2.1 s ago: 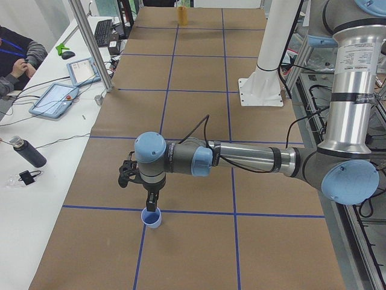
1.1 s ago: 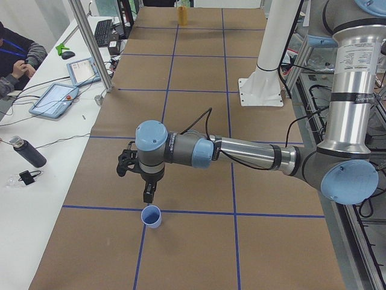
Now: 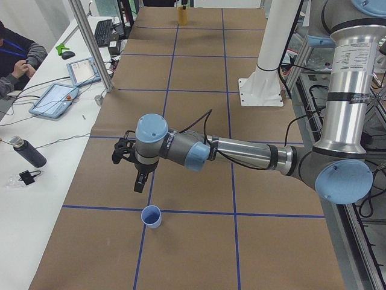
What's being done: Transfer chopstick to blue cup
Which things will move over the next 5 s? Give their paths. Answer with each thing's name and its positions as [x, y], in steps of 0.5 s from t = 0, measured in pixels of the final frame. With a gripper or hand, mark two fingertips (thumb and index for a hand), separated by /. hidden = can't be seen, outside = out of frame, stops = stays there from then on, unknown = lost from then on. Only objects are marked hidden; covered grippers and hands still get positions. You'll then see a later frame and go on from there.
blue cup: [151, 217] [151, 217] [151, 217] [151, 217] [151, 217] [152, 214] [153, 209] [159, 161] [167, 122] [180, 100] [192, 82]
robot's left gripper: [139, 190]/[146, 170] [135, 205]/[143, 185] [147, 205]/[155, 187] [152, 211]/[160, 192] [154, 215]/[161, 198] [157, 211]/[159, 206] [156, 195]/[156, 194] [156, 152]/[156, 151] [170, 110]/[170, 109] [187, 84]/[187, 84] [192, 77]/[192, 77]
robot's right gripper: [183, 13]/[181, 8] [182, 24]/[179, 18] [183, 27]/[180, 21] stops

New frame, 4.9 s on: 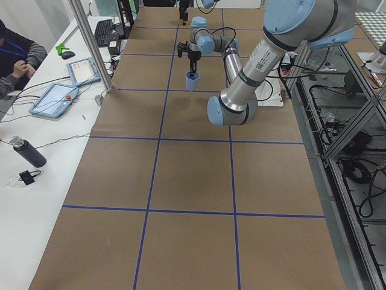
robot's left gripper: [191, 78]/[191, 77] [194, 80]/[194, 79] [195, 79]/[195, 77] [186, 72]/[186, 62] [153, 93]/[159, 82] [119, 142]/[133, 129] [116, 185]/[134, 169] [122, 196]/[139, 179] [128, 201]/[144, 183] [129, 202]/[145, 184] [130, 203]/[146, 185]
robot's right gripper: [183, 27]/[180, 22] [183, 27]/[180, 22] [183, 27]/[180, 22] [183, 27]/[180, 21] [183, 18]/[180, 12] [187, 6]/outside [183, 3]/outside [181, 3]/outside [184, 7]/[181, 1] [185, 7]/[183, 2] [185, 6]/[184, 5]

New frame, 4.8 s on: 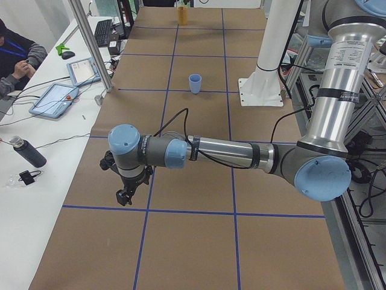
pink chopstick: hidden hidden hidden hidden hidden hidden hidden hidden hidden [168, 11] [174, 24]
hand on the left: [27, 60]/[30, 65] [25, 58]/[32, 62] [27, 59]/[33, 63] [28, 61]/[34, 65] [29, 67]/[35, 69] [30, 71]/[35, 72] stops
hand on the right: [28, 63]/[26, 69] [29, 63]/[27, 70] [29, 64]/[28, 71] [30, 65]/[29, 72] [32, 64]/[33, 71] [40, 59]/[43, 62] outside outside outside [59, 40]/[64, 40] [62, 42]/[67, 43]
robot's left gripper: [130, 203]/[146, 185] [131, 204]/[147, 186] [131, 204]/[147, 186] [131, 202]/[147, 184] [131, 202]/[147, 184] [131, 202]/[147, 184] [131, 203]/[147, 185] [132, 203]/[147, 185] [135, 208]/[146, 187] [139, 214]/[149, 192] [140, 215]/[149, 193]
robot's right gripper: [185, 6]/[184, 4] [184, 7]/[184, 5] [184, 7]/[184, 6] [184, 6]/[184, 5] [184, 1]/[183, 0] outside outside outside outside outside [177, 8]/[176, 8]

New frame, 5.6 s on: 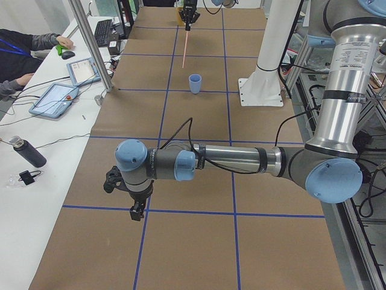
pink chopstick: [185, 48] [191, 53] [196, 59] [198, 64] [198, 68] [197, 73] stops
robot's right gripper: [188, 34]/[187, 34] [195, 42]/[193, 42] [200, 44]/[198, 44] [202, 49]/[201, 49] [202, 53]/[201, 52] [203, 54]/[196, 51] [183, 42]/[175, 36] [167, 25]/[164, 18] [175, 12]/[173, 5] [184, 9]/[182, 4] [186, 9]/[185, 3]

